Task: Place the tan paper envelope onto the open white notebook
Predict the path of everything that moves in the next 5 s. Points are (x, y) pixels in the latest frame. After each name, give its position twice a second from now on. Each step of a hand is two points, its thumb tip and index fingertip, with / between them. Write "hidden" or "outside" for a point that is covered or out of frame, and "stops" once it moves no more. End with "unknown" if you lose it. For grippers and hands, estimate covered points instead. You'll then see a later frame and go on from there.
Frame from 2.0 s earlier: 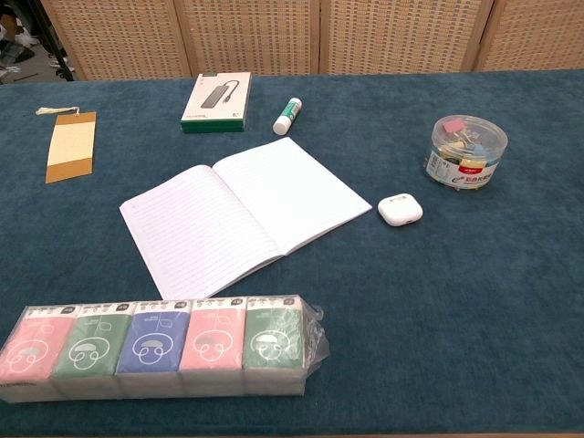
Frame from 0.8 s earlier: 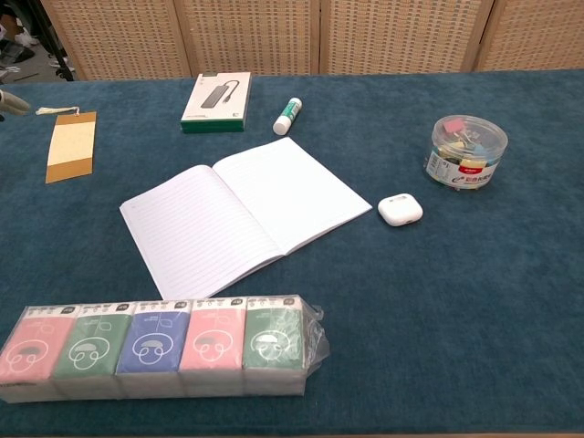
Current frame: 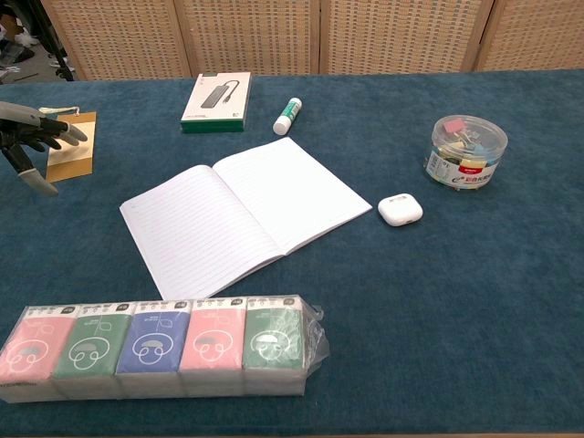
tan paper envelope with tassel: (71, 146) (72, 151) (62, 168) (42, 195) (38, 203) stops
five-fingered robot hand: (57, 193)/(87, 140) (57, 209)/(92, 154) (28, 231)/(83, 174) (5, 259)/(61, 205) (0, 206)/(38, 149) (0, 171)/(26, 116) (0, 199)/(70, 158) (0, 215)/(90, 177) (1, 225)/(83, 196) (1, 228)/(75, 202) (4, 228)/(67, 203)

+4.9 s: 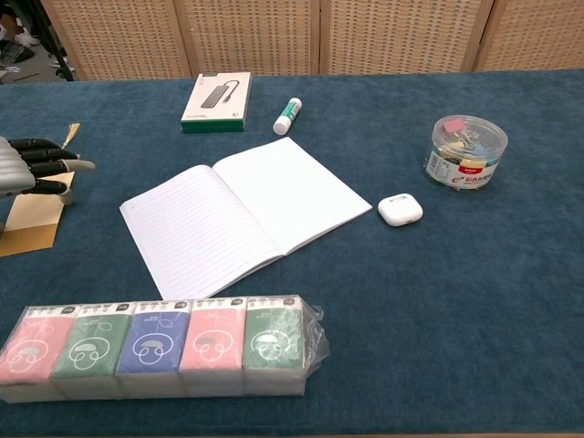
tan paper envelope with tassel: (38, 203) (38, 197) (45, 130) (101, 87) (174, 99) (211, 114) (245, 147) (260, 164) (273, 181) (280, 194) (271, 198)
five-fingered robot hand: (4, 229)/(68, 204) (5, 222)/(66, 199) (14, 156)/(72, 130) (76, 115)/(127, 81) (152, 121)/(199, 83) (195, 135)/(237, 98) (231, 167)/(272, 130) (246, 187)/(283, 150) (259, 206)/(293, 168) (266, 220)/(297, 182) (261, 226)/(287, 187)

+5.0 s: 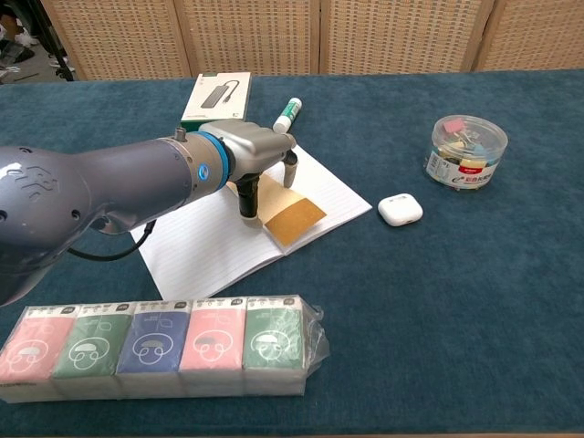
tan paper envelope with tassel: (271, 198) (259, 199) (259, 199) (259, 199) (259, 199) (259, 199) (259, 198) (257, 196) (258, 197) (262, 199) (263, 199)
five-fingered robot hand: (261, 226)/(287, 187) (257, 230)/(287, 183) (249, 204)/(289, 135) (225, 183)/(271, 103) (177, 193)/(226, 133) (165, 212)/(215, 165) (175, 220)/(222, 175) (178, 218)/(222, 175) (183, 220)/(228, 178) (189, 224)/(235, 182) (191, 216)/(237, 173)

